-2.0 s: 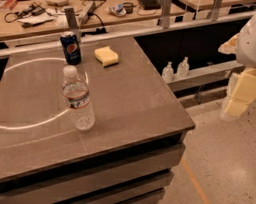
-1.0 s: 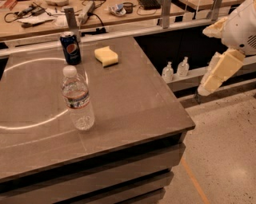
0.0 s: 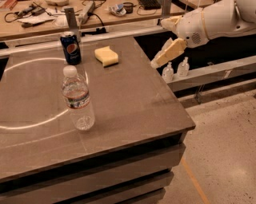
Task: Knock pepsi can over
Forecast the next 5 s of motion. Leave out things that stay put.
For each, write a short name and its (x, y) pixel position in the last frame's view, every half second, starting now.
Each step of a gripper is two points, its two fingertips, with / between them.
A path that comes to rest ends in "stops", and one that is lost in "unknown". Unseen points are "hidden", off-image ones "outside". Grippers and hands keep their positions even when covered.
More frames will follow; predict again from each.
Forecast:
robot gripper with yellow fingers: (153, 65)/(161, 22) (143, 66)/(154, 26) (134, 67)/(147, 29) (124, 64)/(137, 28) (116, 62)/(130, 27) (107, 60)/(120, 27) (98, 59)/(112, 27) (89, 59)/(103, 29) (81, 60)/(95, 31) (74, 60)/(87, 33) (68, 58)/(79, 35)

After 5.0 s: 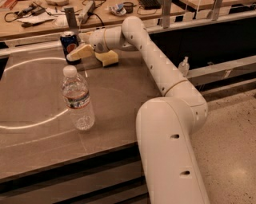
blue Pepsi can: (71, 48) (71, 48) (75, 43) (80, 40) (85, 44) (89, 48) (94, 49) (99, 52) (106, 55) (113, 57) (116, 61)
robot gripper with yellow fingers: (68, 58)/(79, 35) (67, 53)/(72, 40) (73, 49)/(76, 37) (81, 48)/(81, 35) (89, 52)/(84, 38) (96, 56)/(88, 40) (100, 58)/(92, 41) (106, 60)/(97, 43) (114, 63)/(103, 47) (122, 65)/(109, 51) (126, 67)/(111, 53)

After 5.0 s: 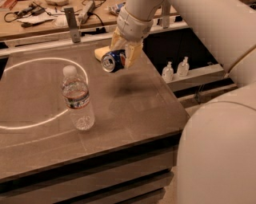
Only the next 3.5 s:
blue Pepsi can: (116, 61) (117, 64) (118, 70) (118, 76) (118, 78) (118, 77) (117, 77) (120, 78)
robot gripper with yellow fingers: (126, 67)/(111, 53) (128, 71)/(112, 57) (129, 75)/(112, 63) (129, 81)/(112, 71) (129, 83)/(112, 73) (133, 82)/(110, 65) (148, 80)/(107, 45) (151, 77)/(117, 37)

